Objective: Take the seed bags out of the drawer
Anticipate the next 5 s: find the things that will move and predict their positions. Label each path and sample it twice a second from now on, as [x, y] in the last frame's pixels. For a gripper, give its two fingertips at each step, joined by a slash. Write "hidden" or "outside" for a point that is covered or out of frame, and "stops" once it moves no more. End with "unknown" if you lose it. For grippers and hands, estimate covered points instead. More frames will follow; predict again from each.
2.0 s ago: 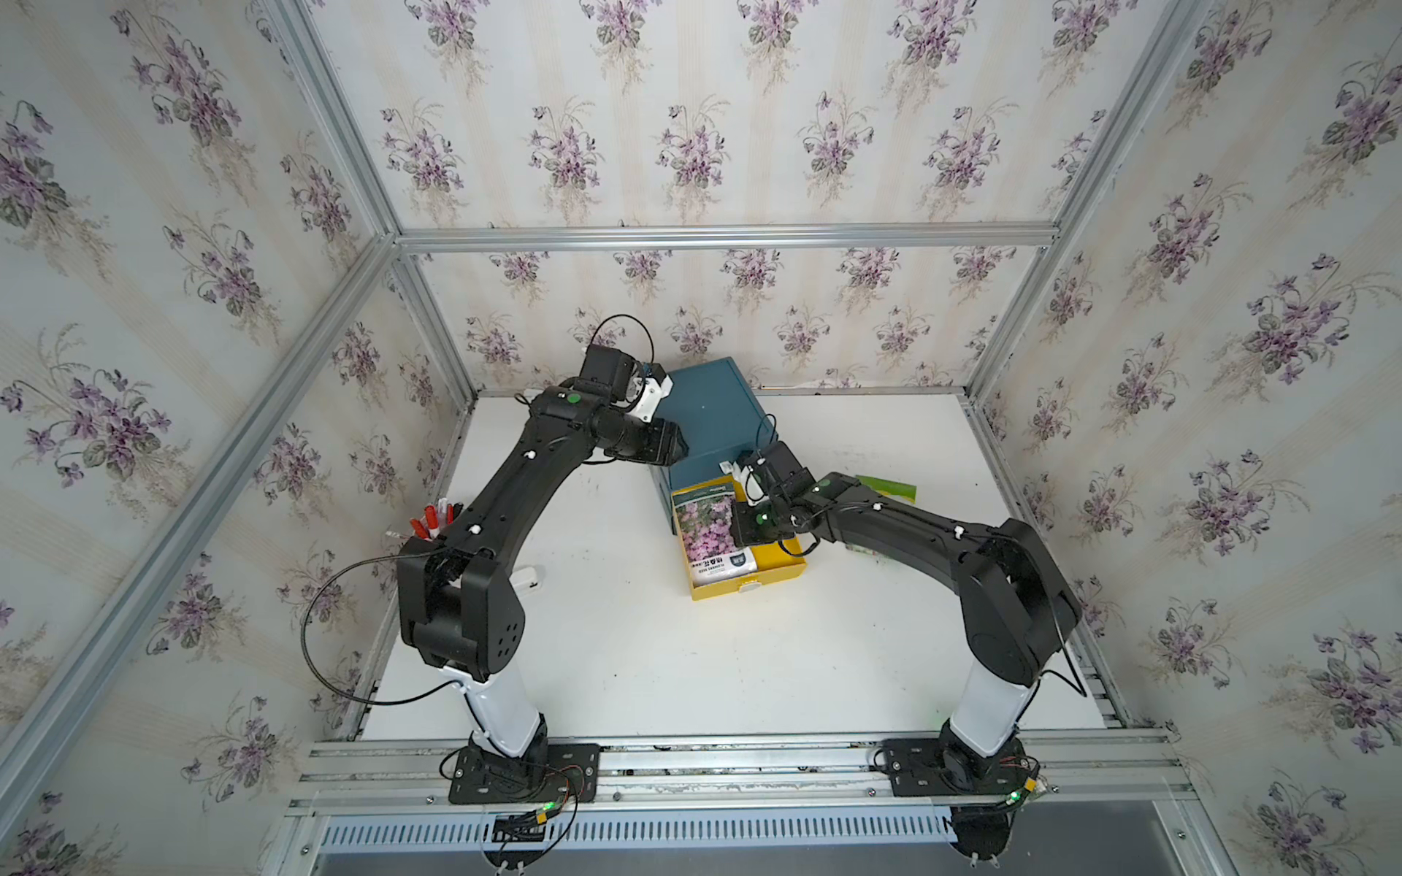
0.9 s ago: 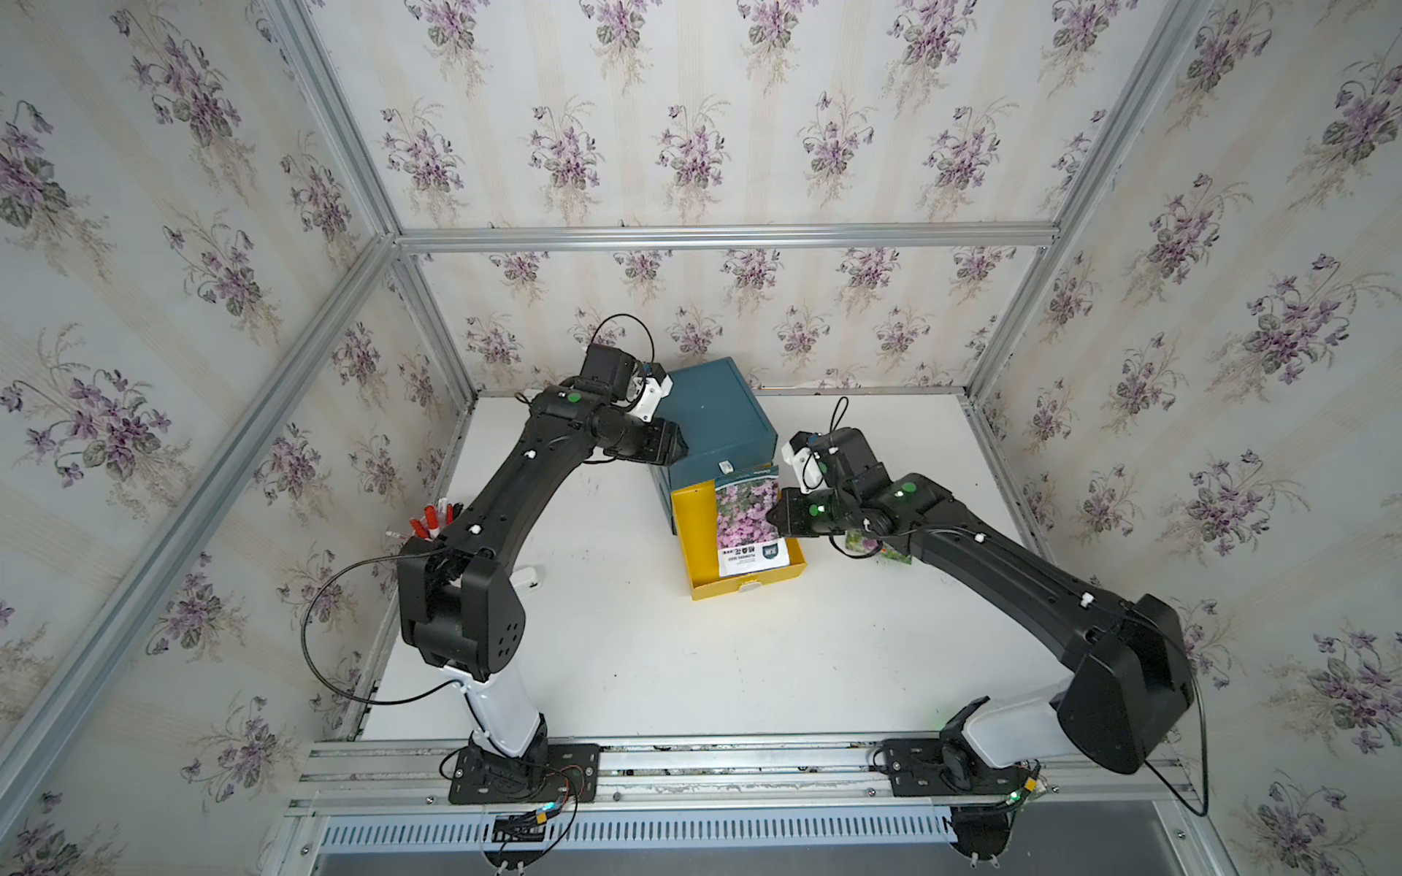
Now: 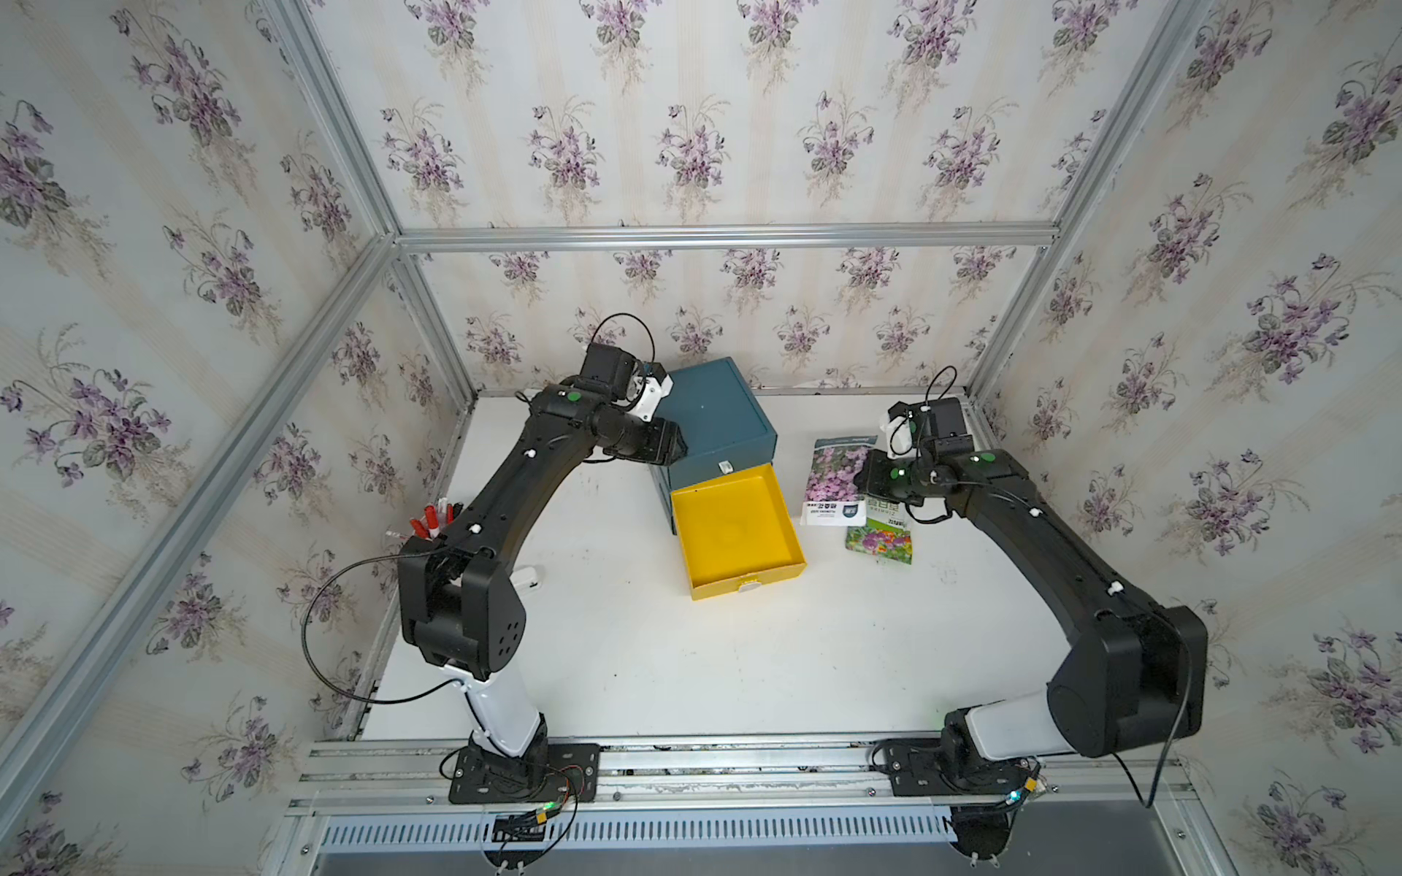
right gripper: [856, 480]/[856, 473] [835, 472]/[835, 466] [830, 480]/[830, 470] [828, 488]/[834, 465] [812, 519]/[812, 487] [782, 587]/[772, 554] [763, 624]/[749, 589] [753, 637]/[738, 602] [743, 631]/[732, 596] [738, 620]/[729, 583] [734, 604]/[725, 567]

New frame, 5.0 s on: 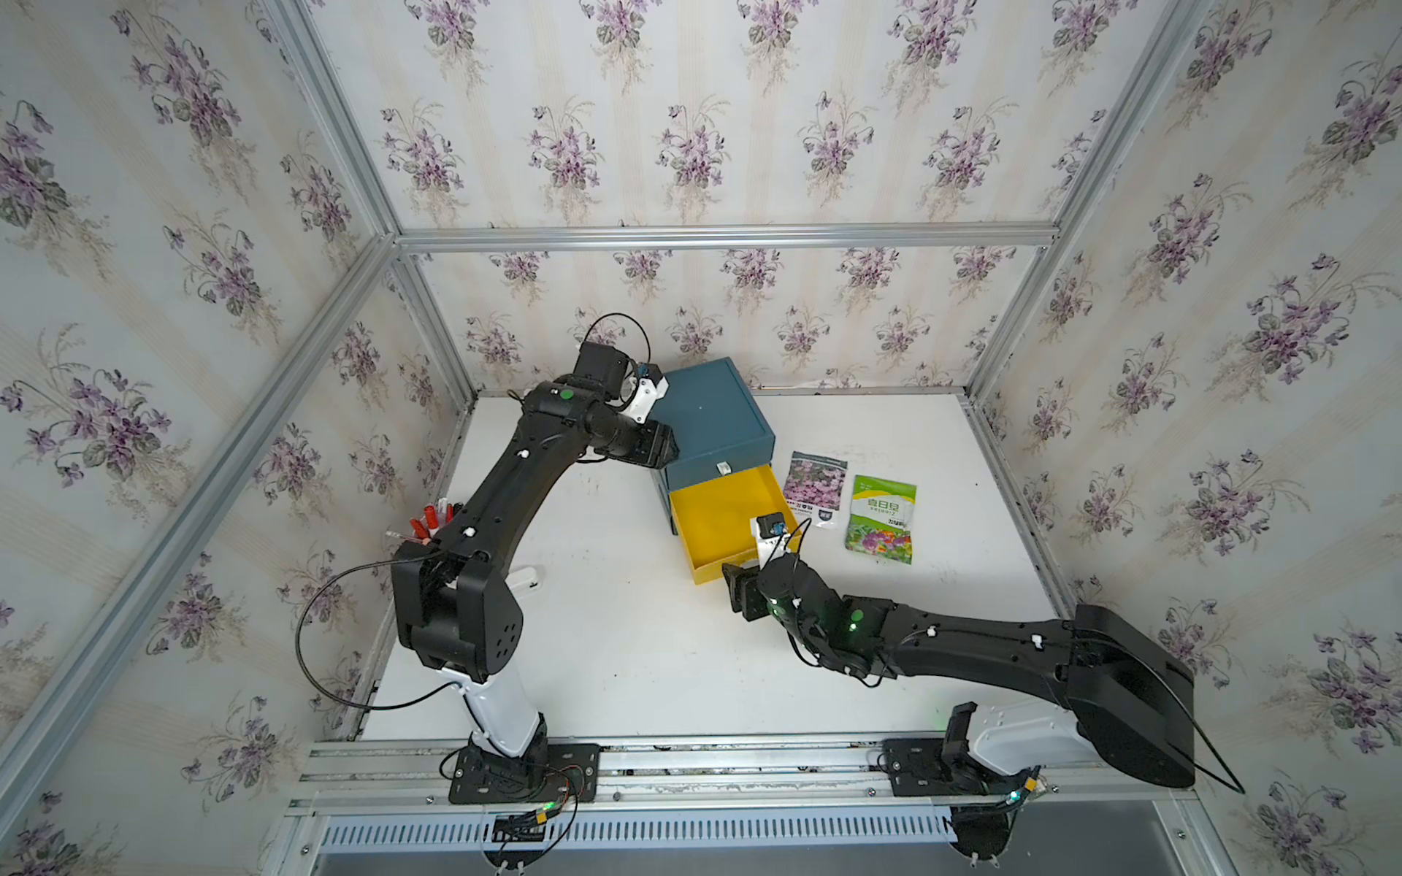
yellow drawer: [734, 519] [728, 504] [721, 486] [713, 470] [705, 453] stops
right gripper: [734, 604]/[725, 567] [728, 584]/[720, 547] [721, 565]/[713, 528] [715, 547]/[707, 511] [708, 530]/[701, 495] [721, 537]/[712, 502] [728, 544]/[720, 517] [726, 537]/[717, 518] [727, 531]/[719, 514] [725, 525]/[719, 512] [725, 519]/[721, 511]

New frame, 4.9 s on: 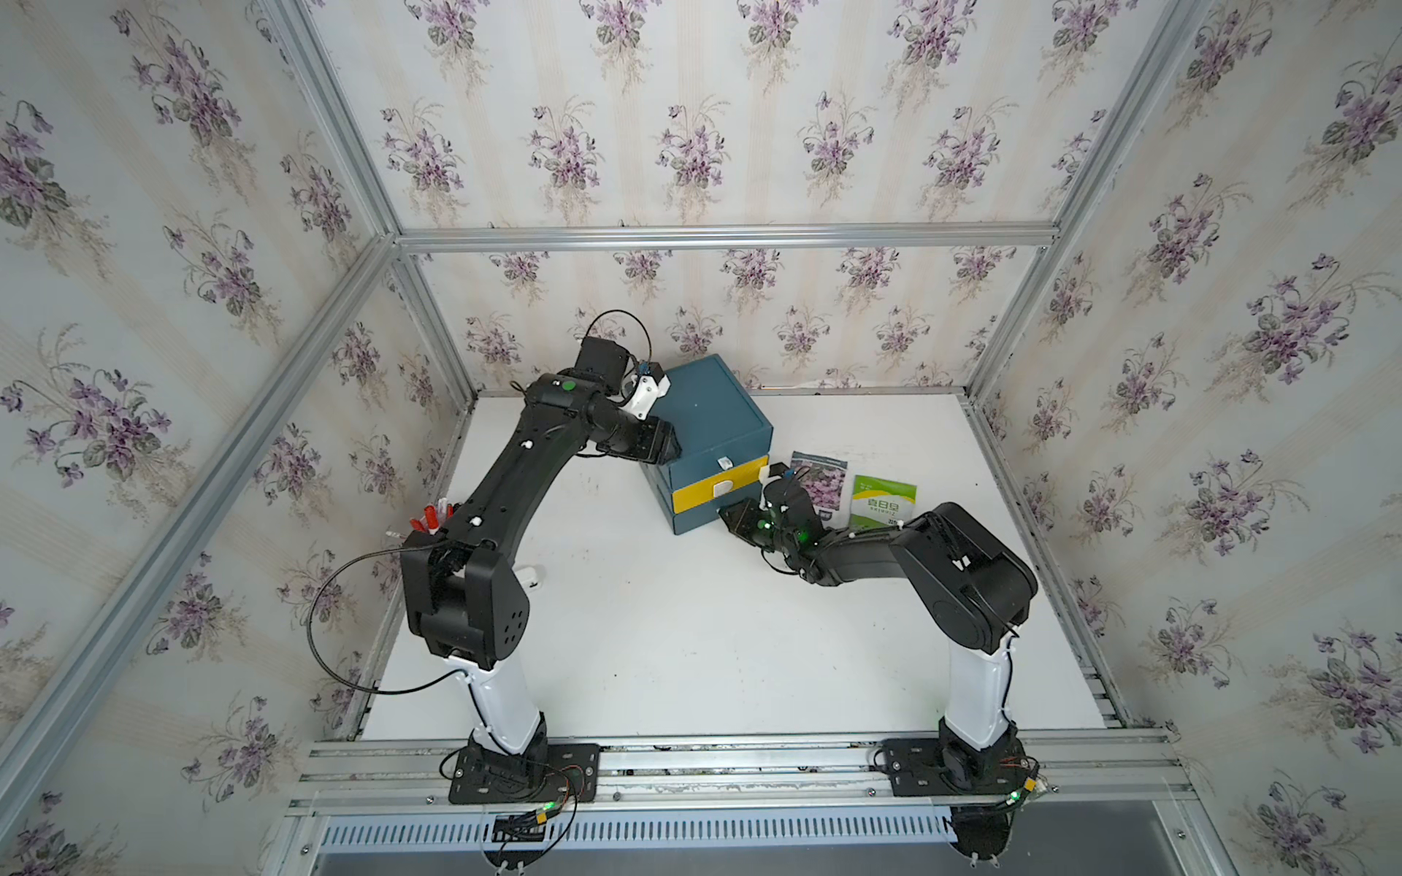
teal drawer: [701, 477] [701, 479] [708, 496] [714, 519] [720, 541] [727, 557] stops
white and green seed bag with pink flowers: hidden hidden [693, 499] [699, 520] [705, 541] [709, 555] stops
right gripper: [725, 519]/[721, 510] [725, 521]/[721, 514] [730, 543]/[725, 536] [733, 567]/[729, 561] [737, 592]/[732, 586] [742, 609]/[737, 603] [744, 613]/[736, 597] [735, 583]/[730, 563] [716, 565]/[716, 545] stops

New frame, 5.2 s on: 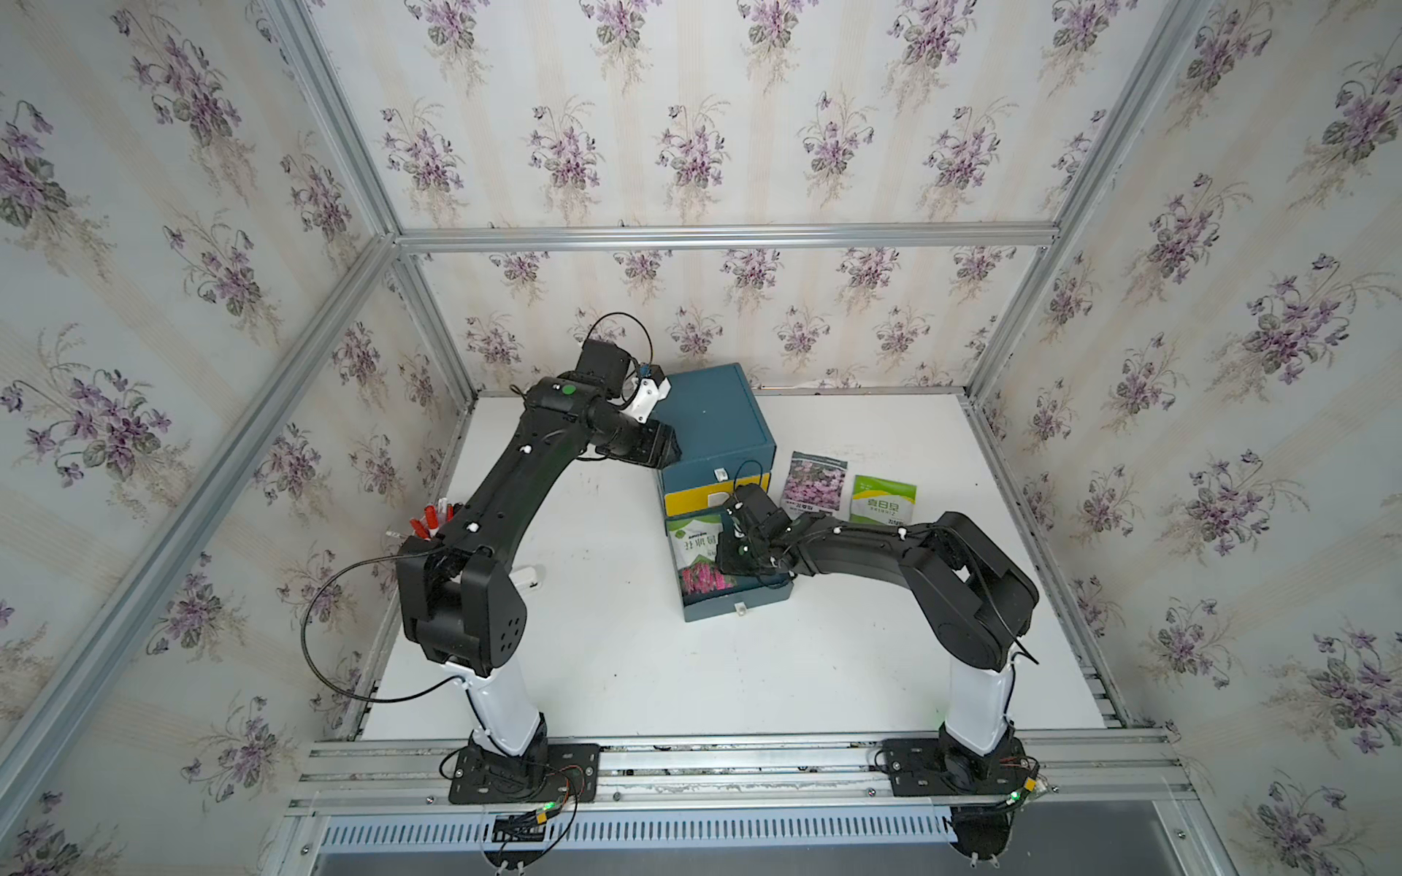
white and green seed bag with pink flowers: [701, 556] [704, 552] [714, 548] [731, 547] [783, 545] [829, 559] [834, 591] stops
right gripper: [716, 563]/[716, 554] [722, 557]/[722, 550] [730, 552]/[730, 545] [747, 549]/[747, 543] [797, 551]/[797, 544] [842, 566]/[842, 560] [850, 597]/[850, 587] [841, 604]/[842, 587] [802, 621]/[798, 595] [758, 649]/[744, 618] [735, 650]/[722, 617]

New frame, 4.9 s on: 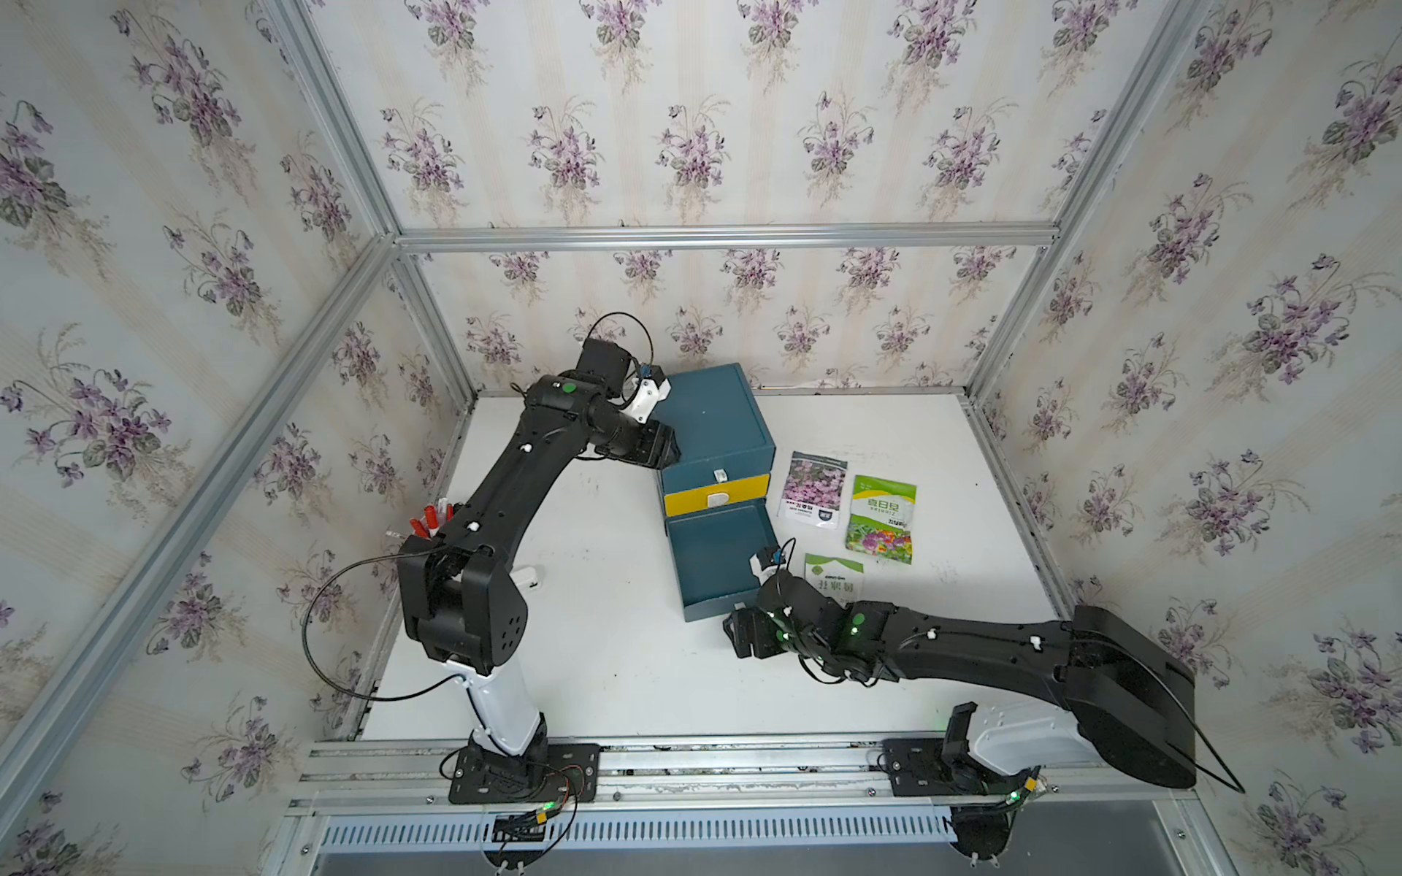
teal drawer: [727, 558] [727, 556] [723, 534] [716, 510] [710, 495] [706, 485] stops
left gripper: [675, 462]/[675, 436] [675, 462]/[675, 436] [675, 462]/[675, 436] [675, 462]/[675, 436] [675, 462]/[675, 436] [675, 462]/[675, 436] [674, 462]/[675, 435] [673, 462]/[675, 432] [668, 465]/[671, 431] [639, 491]/[643, 450] [617, 540]/[619, 499]
right gripper: [738, 653]/[725, 620] [725, 644]/[714, 609] [710, 618]/[703, 583] [705, 587]/[701, 552] [705, 572]/[699, 537] [702, 563]/[695, 526] [706, 558]/[699, 523] [717, 558]/[709, 522] [734, 557]/[726, 520] [790, 545]/[789, 509] [873, 519]/[879, 486]

